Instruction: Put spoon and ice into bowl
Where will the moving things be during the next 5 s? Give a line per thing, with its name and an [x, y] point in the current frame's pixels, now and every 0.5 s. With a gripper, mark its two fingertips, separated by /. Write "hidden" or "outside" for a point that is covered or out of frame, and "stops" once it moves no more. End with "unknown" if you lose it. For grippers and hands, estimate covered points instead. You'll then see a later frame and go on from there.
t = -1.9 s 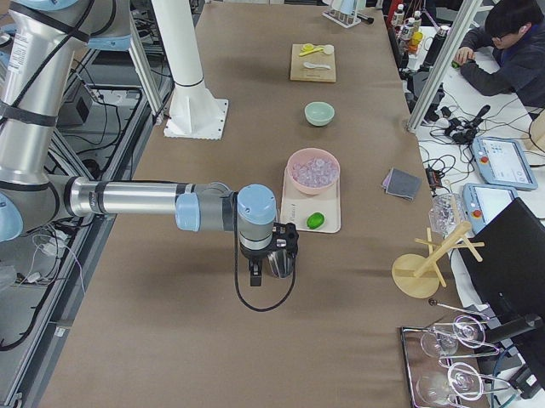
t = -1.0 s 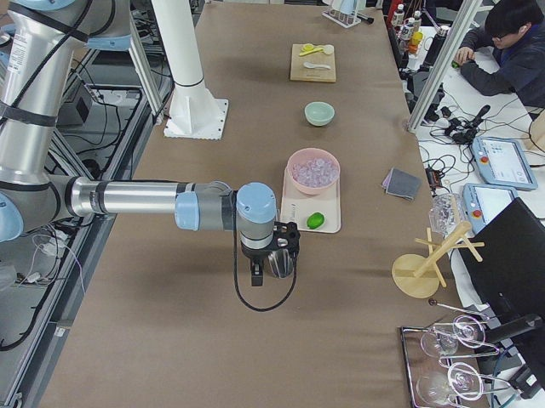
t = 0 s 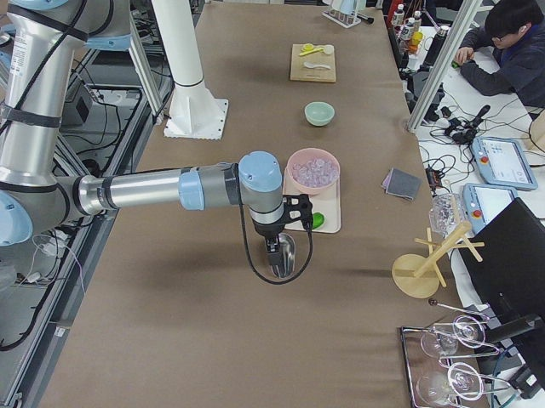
robot's left gripper: outside outside outside outside [327, 2]/[320, 8] [325, 25]/[322, 32] [324, 44]/[321, 52] [322, 52]/[320, 61] [321, 57]/[319, 65] [321, 61]/[320, 68] [320, 66]/[320, 68]
robot's right gripper: [273, 232]/[276, 261] [296, 215]/[301, 243] [310, 209]/[317, 238] [317, 196]/[328, 221] [322, 165]/[336, 186] [325, 151]/[331, 171] [326, 147]/[327, 167] stops

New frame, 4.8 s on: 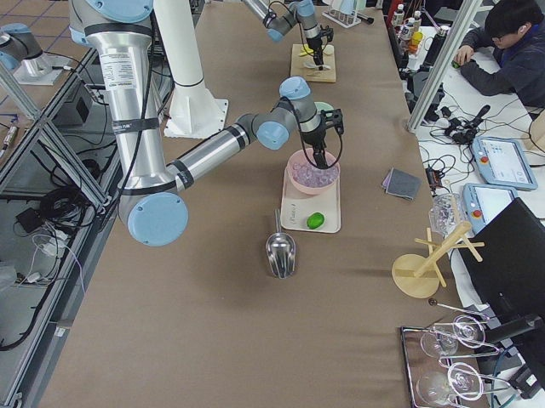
white spoon: [316, 65] [316, 65] [317, 65] [320, 72] [325, 85] [326, 95] [326, 103] [325, 111] stops
robot's left gripper: [321, 64]/[320, 68] [320, 66]/[320, 68] [321, 65]/[321, 67] [325, 67]/[326, 67] [329, 82]/[330, 83] [326, 99]/[327, 99] [320, 104]/[321, 106] [318, 96]/[321, 98] [321, 60]/[320, 64] [322, 37]/[318, 43] [321, 35]/[317, 42]

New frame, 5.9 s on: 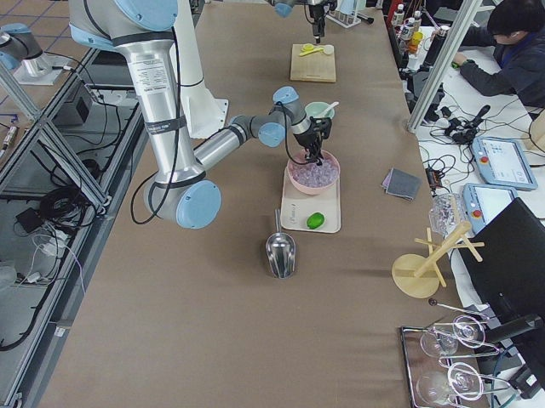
clear ice cube: [319, 164] [324, 153] [321, 139] [317, 124] [314, 112] [316, 110] [317, 110] [317, 113] stops
robot's left gripper: [321, 36]/[317, 42] [324, 31]/[319, 37] [328, 3]/[322, 11] outside outside outside outside outside outside outside outside
robot's right gripper: [321, 160]/[320, 164] [325, 150]/[324, 154] [326, 137]/[326, 142] [321, 121]/[321, 125] [317, 107]/[317, 111] [319, 103]/[319, 106] [318, 107]/[318, 110] [317, 110]/[317, 113] [319, 105]/[319, 112] [325, 97]/[325, 110] [329, 115]/[331, 131]

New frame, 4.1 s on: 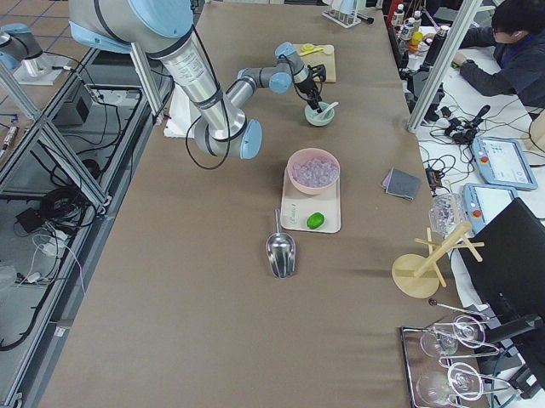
robot's right gripper: [320, 102]/[320, 112] [325, 98]/[325, 112] [331, 120]/[333, 136] [326, 164]/[333, 181] [309, 214]/[318, 236] [274, 250]/[278, 276] [262, 260]/[263, 288] [260, 263]/[260, 291] [259, 267]/[258, 294] stops

